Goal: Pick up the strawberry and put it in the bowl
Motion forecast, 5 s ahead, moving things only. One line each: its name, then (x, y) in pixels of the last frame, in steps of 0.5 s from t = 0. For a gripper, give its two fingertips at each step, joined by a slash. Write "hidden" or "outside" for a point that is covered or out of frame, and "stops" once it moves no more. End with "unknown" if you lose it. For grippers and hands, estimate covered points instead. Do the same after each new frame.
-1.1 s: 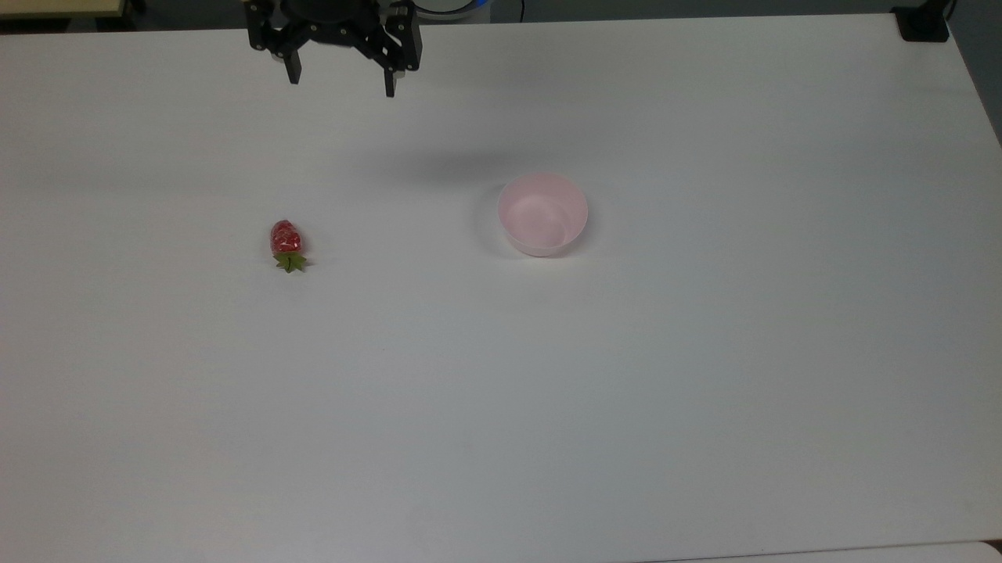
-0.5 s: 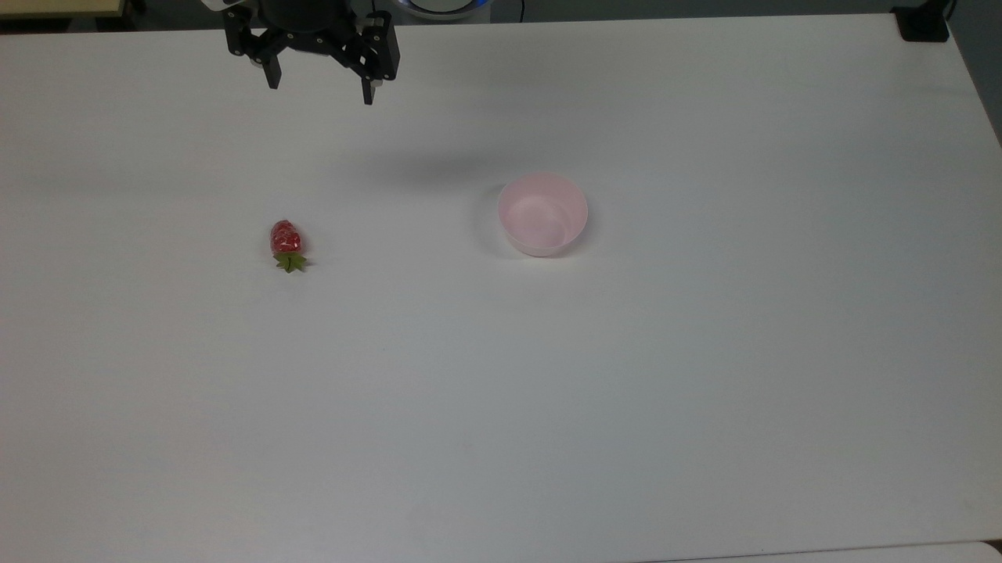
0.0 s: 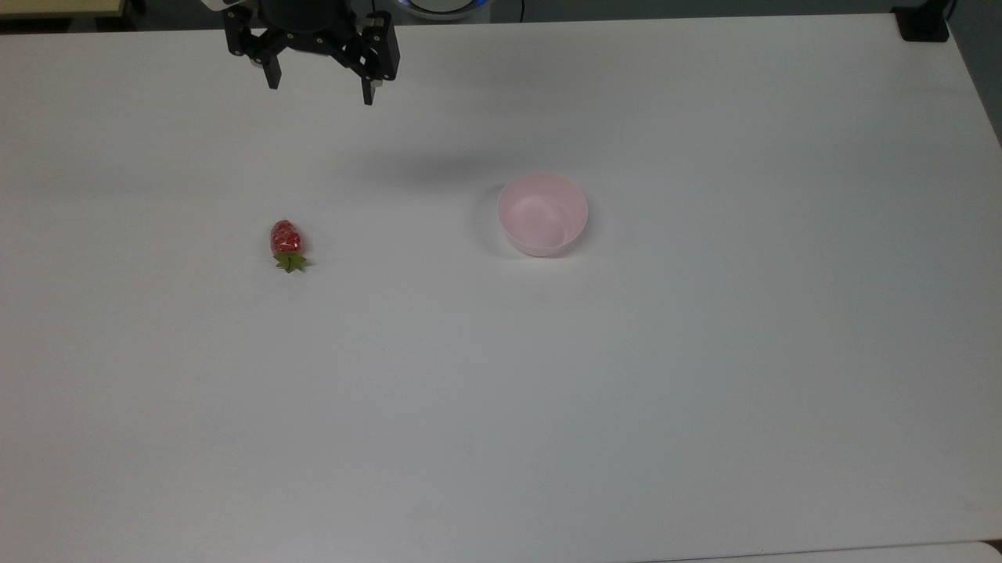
red toy strawberry: (288, 246) (288, 246) (288, 246) (288, 246) (288, 246) (288, 246) (284, 240) (271, 193) (436, 185) (509, 200) (540, 217)
gripper: (280, 82)/(365, 98) (278, 88)/(363, 103) (279, 115)/(365, 124) (240, 199)/(317, 199) (245, 234)/(311, 223) (270, 254)/(314, 245) (270, 251)/(299, 244) (250, 202)/(284, 196) (403, 194)/(436, 187) (520, 201)/(549, 193) (517, 221)/(564, 208)

